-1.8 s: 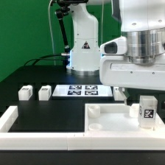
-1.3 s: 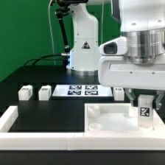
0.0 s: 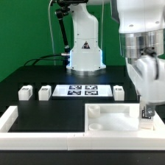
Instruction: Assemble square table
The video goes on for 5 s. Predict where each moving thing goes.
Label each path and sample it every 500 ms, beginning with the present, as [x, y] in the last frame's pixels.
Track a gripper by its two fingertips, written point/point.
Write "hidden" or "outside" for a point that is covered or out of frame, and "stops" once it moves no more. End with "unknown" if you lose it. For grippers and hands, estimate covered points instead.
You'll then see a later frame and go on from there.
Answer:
white square tabletop: [121, 120] [121, 120] [121, 120] [121, 120] [121, 120] [121, 120] [121, 120] [121, 120] [121, 120] [118, 120] [116, 120]
white table leg: [147, 114] [147, 114] [147, 114] [147, 115] [147, 115] [147, 115] [146, 115] [146, 115] [146, 116] [142, 116] [139, 116]
gripper: [145, 105]/[147, 113] [139, 105]/[161, 113] [132, 107]/[162, 111] [141, 107]/[153, 110] [142, 107]/[148, 112] [144, 107]/[144, 112] [140, 103]/[153, 114] [135, 105]/[160, 112] [141, 107]/[156, 111] [142, 107]/[154, 110] [139, 107]/[148, 111]

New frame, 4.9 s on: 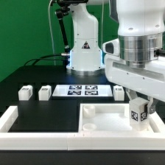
white square tabletop: [115, 120] [116, 120] [120, 117] [119, 115] [118, 117] [118, 119] [118, 119] [118, 119] [119, 120] stops
white table leg: [139, 116] [139, 116] [148, 116] [149, 115] [145, 115] [142, 115] [143, 115] [143, 115] [144, 116] stops
gripper: [138, 107]/[148, 111] [139, 107]/[148, 111] [152, 108]/[156, 113] [161, 109]/[160, 114] [149, 107]/[162, 116] [141, 108]/[164, 115] [129, 110]/[159, 114] [137, 112]/[151, 114] [139, 111]/[149, 114] [146, 110]/[147, 115] [146, 110]/[143, 115]

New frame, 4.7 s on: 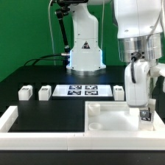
white table leg: [147, 116] [143, 115] stops
gripper: [148, 110]/[146, 115] [145, 109]/[142, 114] [156, 92]/[152, 101] [156, 91]/[152, 100] [159, 87]/[156, 95] [161, 81]/[159, 89] [155, 84]/[158, 91] [147, 86]/[160, 92] [137, 88]/[158, 92] [123, 88]/[146, 88] [118, 92]/[140, 91]

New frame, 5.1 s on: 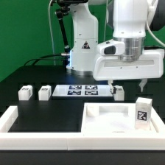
white table leg: [119, 93] [119, 93] [119, 93] [119, 93] [119, 93] [117, 93] [116, 93] [107, 68] [108, 74] [107, 66] [107, 70]
gripper: [116, 93]/[137, 92] [116, 91]/[137, 90] [106, 86]/[127, 86] [106, 88]/[127, 90] [110, 92]/[129, 94] [112, 92]/[124, 94] [113, 93]/[121, 94] [103, 67]/[112, 68] [103, 73]/[113, 74] [102, 63]/[113, 64] [102, 65]/[114, 65]

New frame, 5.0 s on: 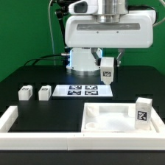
white table leg: [107, 70] [98, 73] [97, 85] [92, 97] [95, 109] [92, 111] stops
gripper: [102, 65]/[114, 65] [92, 64]/[105, 64] [91, 75]/[105, 75] [86, 88]/[100, 89] [89, 99]/[103, 100] [87, 101]/[103, 103] [81, 100]/[110, 103] [75, 98]/[105, 101] [73, 90]/[103, 90] [81, 102]/[111, 101] [77, 105]/[105, 104]

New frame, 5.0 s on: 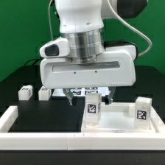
white table leg: [143, 114] [143, 114] [142, 114] [145, 115] [147, 115] stops
white table leg: [93, 110] [92, 110] [91, 110] [95, 112] [98, 113] [97, 113] stops
gripper: [77, 105]/[105, 104] [81, 105]/[100, 104] [85, 104]/[97, 105] [89, 104]/[96, 108] [98, 106]/[98, 111] [93, 103]/[106, 112] [84, 105]/[110, 110] [87, 107]/[105, 109] [90, 107]/[99, 110] [93, 107]/[93, 112] [91, 106]/[100, 113]

